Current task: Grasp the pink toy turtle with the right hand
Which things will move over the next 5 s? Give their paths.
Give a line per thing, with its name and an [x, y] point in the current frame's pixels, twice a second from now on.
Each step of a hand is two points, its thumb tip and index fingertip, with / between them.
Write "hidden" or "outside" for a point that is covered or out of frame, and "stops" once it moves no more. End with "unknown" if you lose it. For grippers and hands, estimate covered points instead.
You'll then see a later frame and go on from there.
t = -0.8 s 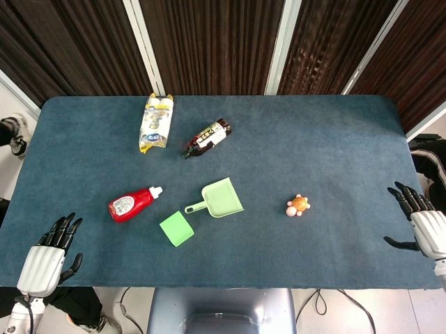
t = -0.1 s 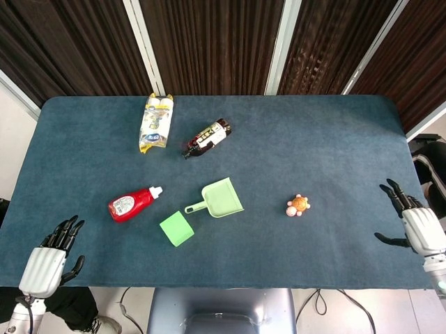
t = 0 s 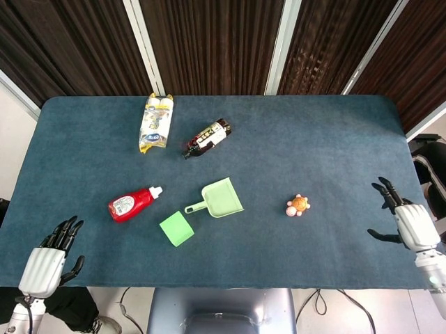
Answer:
pink toy turtle with orange shell: [298, 205] [298, 205] [298, 205] [298, 205] [300, 207] [305, 212] [304, 212] [303, 212] [307, 213] [311, 214] [312, 211]
left hand: [83, 256]/[83, 221] [74, 257]/[71, 222] [72, 257]/[69, 221] [71, 257]/[67, 222] [71, 258]/[67, 223] [72, 258]/[69, 223] stops
right hand: [367, 230]/[371, 184] [321, 226]/[314, 193] [306, 221]/[300, 194] [300, 215]/[296, 197] [300, 213]/[298, 200] [305, 217]/[304, 205] [307, 227]/[298, 192] [305, 224]/[296, 195] [306, 222]/[302, 203] [309, 222]/[306, 207] [311, 220]/[307, 188]

